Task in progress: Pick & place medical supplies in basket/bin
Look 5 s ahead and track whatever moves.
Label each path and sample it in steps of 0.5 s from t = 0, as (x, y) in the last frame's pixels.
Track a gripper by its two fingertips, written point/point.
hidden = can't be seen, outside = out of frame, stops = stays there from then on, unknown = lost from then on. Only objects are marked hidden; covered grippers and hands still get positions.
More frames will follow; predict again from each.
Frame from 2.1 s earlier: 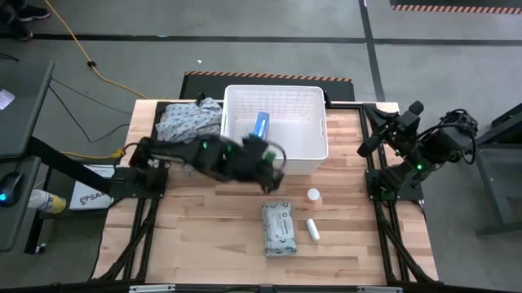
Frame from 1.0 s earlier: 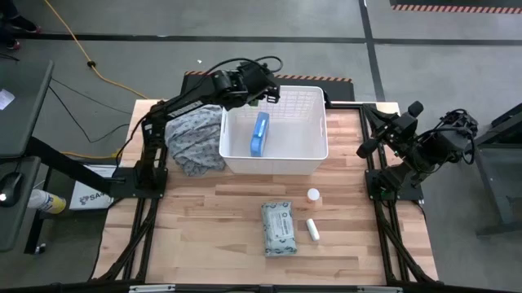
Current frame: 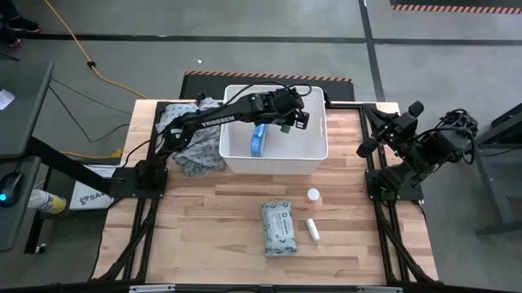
green bottle: (287, 125) (285, 133) (284, 138) (284, 140) (286, 140) (287, 141) (298, 147) stops
robot's left gripper: (289, 114)/(294, 116) (286, 123)/(291, 125) (286, 130)/(290, 132) (285, 131)/(290, 133) (287, 131)/(293, 134) (288, 132)/(294, 134) (286, 132)/(298, 136) (291, 130)/(303, 136) (292, 125)/(305, 131) (293, 135)/(303, 143) (283, 170)/(293, 179)

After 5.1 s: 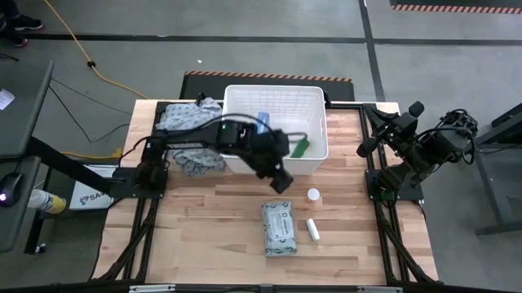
patterned wipes pack: (279, 229) (279, 229) (279, 229) (279, 229) (279, 229) (280, 230) (283, 233) (285, 233) (286, 233) (288, 232) (293, 220)
robot's left gripper: (278, 178)/(288, 187) (262, 198)/(275, 208) (253, 212)/(268, 219) (255, 219)/(269, 225) (256, 219)/(270, 225) (262, 222)/(274, 228) (263, 225)/(275, 230) (266, 226)/(273, 229) (272, 226)/(275, 227) (276, 223)/(277, 223) (280, 211)/(281, 212)

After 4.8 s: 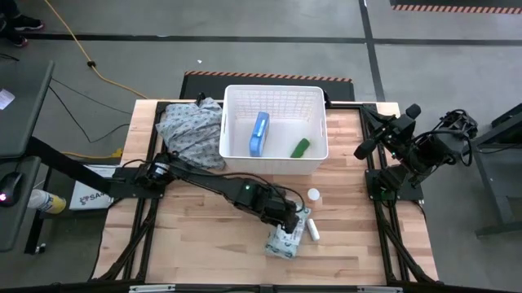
patterned wipes pack: (289, 231) (296, 198) (298, 147) (297, 109) (290, 103) (295, 116) (293, 126) (290, 135) (290, 138) stops
robot's left gripper: (278, 218)/(279, 219) (282, 195)/(283, 196) (282, 142)/(283, 143) (279, 95)/(280, 95) (276, 95)/(277, 96) (285, 110)/(286, 110) (286, 120)/(287, 120) (286, 129)/(288, 129) (287, 133)/(288, 133) (288, 139)/(289, 139) (287, 141)/(289, 141)

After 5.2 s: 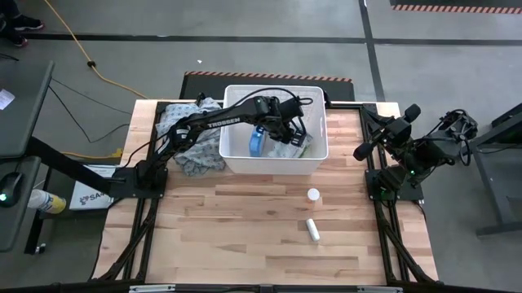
robot's left gripper: (286, 140)/(290, 142) (284, 140)/(292, 143) (293, 135)/(302, 138) (298, 124)/(306, 128) (299, 119)/(306, 124) (291, 123)/(298, 131) (275, 135)/(282, 145) (264, 147)/(271, 160) (261, 166)/(266, 180) (249, 178)/(255, 193) (238, 176)/(245, 190)
robot's right gripper: (362, 110)/(362, 110) (362, 110)/(362, 110) (362, 110)/(362, 110) (362, 109)/(362, 109) (362, 109)/(362, 109) (361, 116)/(361, 116) (365, 138)/(365, 138) (378, 164)/(378, 164) (382, 188)/(382, 188) (371, 208)/(371, 208) (338, 205)/(338, 205)

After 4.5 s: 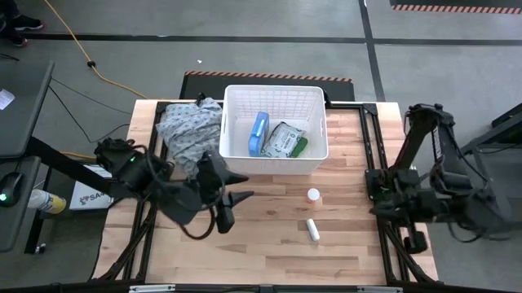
robot's left gripper: (249, 178)/(255, 193) (238, 176)/(245, 190) (228, 174)/(236, 188) (228, 176)/(235, 189) (227, 178)/(235, 192) stops
robot's right gripper: (371, 208)/(371, 208) (338, 205)/(338, 205) (328, 202)/(328, 202) (319, 204)/(319, 204) (316, 206)/(318, 198) (317, 208)/(321, 194) (311, 203)/(316, 190) (309, 200)/(314, 187) (309, 201)/(314, 187) (310, 208)/(314, 194) (309, 208)/(313, 189)

